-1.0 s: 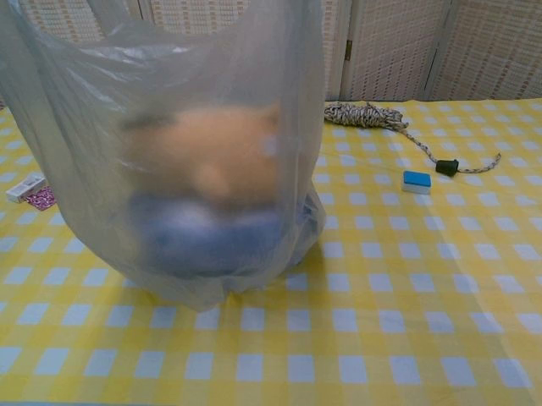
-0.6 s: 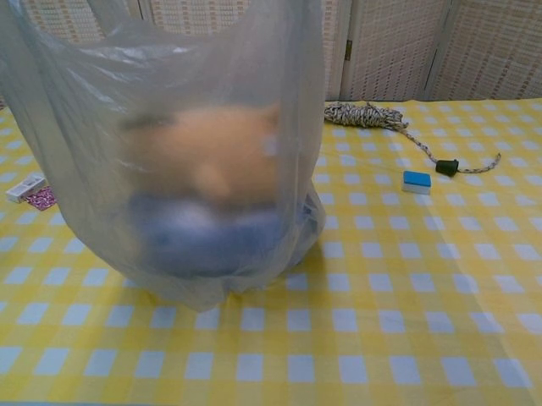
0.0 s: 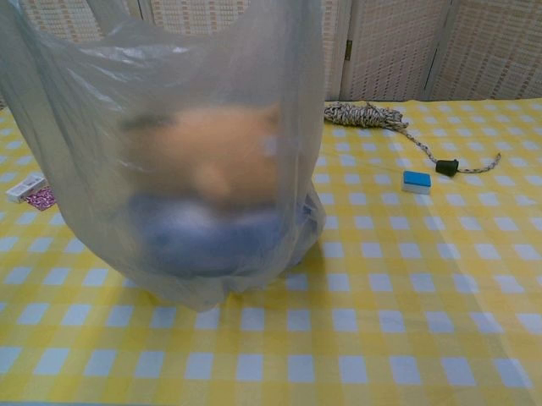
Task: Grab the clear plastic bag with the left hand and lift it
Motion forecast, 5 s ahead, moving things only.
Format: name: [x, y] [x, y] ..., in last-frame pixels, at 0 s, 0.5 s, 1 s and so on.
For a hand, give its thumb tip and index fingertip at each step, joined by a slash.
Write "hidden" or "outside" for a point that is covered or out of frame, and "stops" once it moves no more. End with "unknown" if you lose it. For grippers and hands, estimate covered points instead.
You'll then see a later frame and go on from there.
clear plastic bag with orange and blue contents: [185, 145] [184, 145] [184, 145] [184, 148] [188, 150] [200, 152] [208, 154] [214, 155] [227, 154] [232, 156] [237, 152]
left black robot hand: outside [0, 97]/[30, 0] [0, 110]/[89, 0] [0, 110]/[127, 0] [25, 111]/[169, 0] [52, 80]/[203, 0] [115, 65]/[250, 0] [153, 45]/[291, 0] [198, 8]/[327, 0] [233, 0]/[359, 0] [246, 0]/[368, 0]

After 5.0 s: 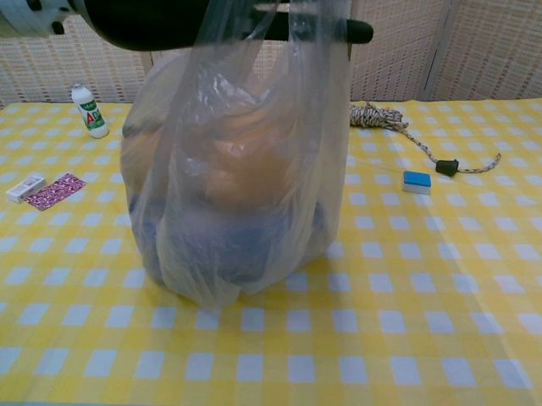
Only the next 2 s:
clear plastic bag with orange and blue contents: [237, 152] [229, 148] [227, 154] [228, 125] [252, 63]
left black robot hand: [246, 0]/[368, 0] [233, 0]/[296, 0] [229, 0]/[258, 0] outside outside

